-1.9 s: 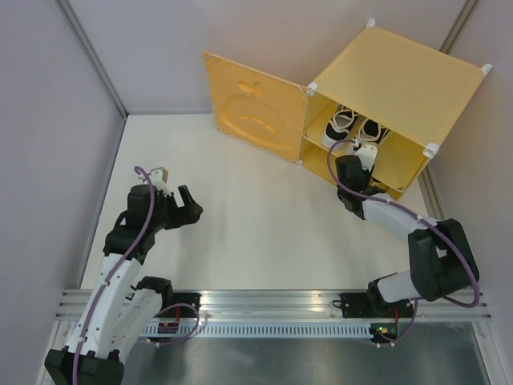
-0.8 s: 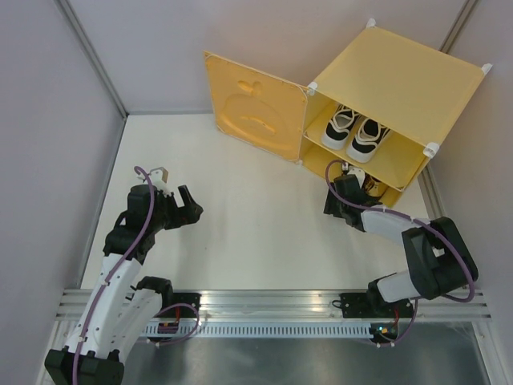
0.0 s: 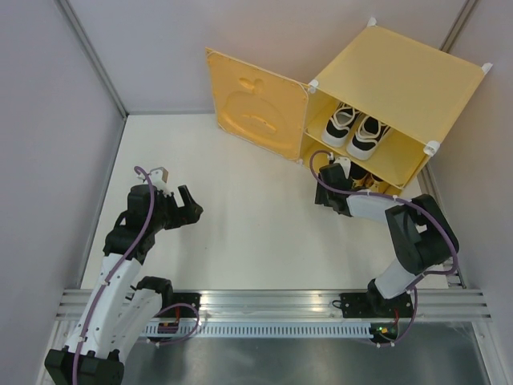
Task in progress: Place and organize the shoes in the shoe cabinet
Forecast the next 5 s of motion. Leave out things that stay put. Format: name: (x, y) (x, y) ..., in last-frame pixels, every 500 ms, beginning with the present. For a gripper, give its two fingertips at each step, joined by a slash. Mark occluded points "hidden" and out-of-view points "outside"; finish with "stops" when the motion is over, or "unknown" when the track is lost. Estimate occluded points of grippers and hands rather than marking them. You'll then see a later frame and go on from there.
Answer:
robot's right gripper: (323, 197)/(339, 198) (321, 201)/(337, 201) (325, 206)/(341, 201) (328, 205)/(343, 196) (346, 205)/(351, 201) (351, 198)/(353, 197) (352, 190)/(354, 189) (353, 189)/(355, 188) (353, 189)/(355, 188) (348, 191)/(352, 189) (337, 173)/(345, 171)

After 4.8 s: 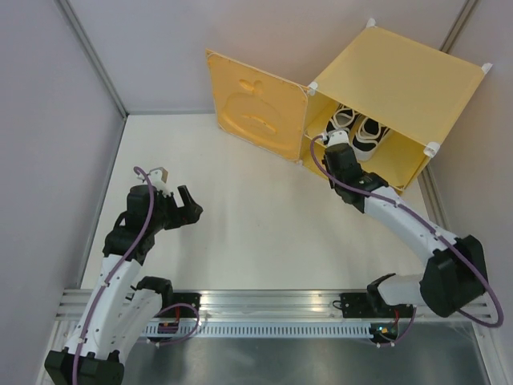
yellow cabinet door: (258, 106) (258, 106) (258, 106) (258, 106) (258, 106) (258, 106) (258, 106) (257, 109) (252, 127) (253, 151) (275, 169)
robot's left gripper: (176, 213)/(201, 208) (176, 213)/(200, 208) (178, 212)/(202, 208) (188, 140)/(211, 135) (234, 78)/(259, 84) (254, 67)/(271, 92) (254, 58)/(266, 87) (259, 63)/(268, 89) (259, 83)/(264, 105) (262, 108)/(267, 135) (211, 121)/(234, 135)
robot's right gripper: (338, 175)/(345, 173) (338, 183)/(347, 181) (352, 182)/(371, 181) (368, 195)/(400, 193) (357, 211)/(386, 204) (349, 225)/(375, 213) (340, 231)/(363, 218) (338, 231)/(361, 219) (341, 232)/(364, 220) (353, 238)/(376, 224) (378, 239)/(405, 229)

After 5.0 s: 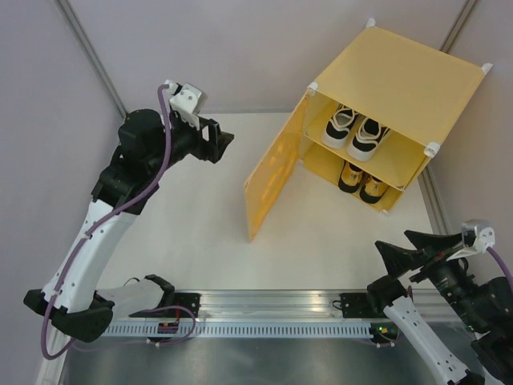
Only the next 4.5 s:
yellow cabinet door: (275, 169) (307, 175) (337, 169) (355, 156) stops
robot's left gripper: (211, 121)/(234, 135) (237, 179)/(259, 189) (215, 195)/(241, 204) (184, 209)/(213, 215) (173, 209)/(202, 212) (171, 208)/(200, 211) (165, 205)/(195, 208) (118, 206)/(149, 208) (81, 235)/(111, 237) (82, 240)/(111, 240)
robot's right gripper: (378, 239)/(405, 229) (383, 236)/(412, 228) (365, 219)/(391, 206) (328, 179)/(357, 172) (356, 152)/(389, 154) (363, 153)/(395, 159) (367, 154)/(400, 159) (411, 180)/(452, 184) (444, 236)/(487, 243) (446, 249)/(488, 256)

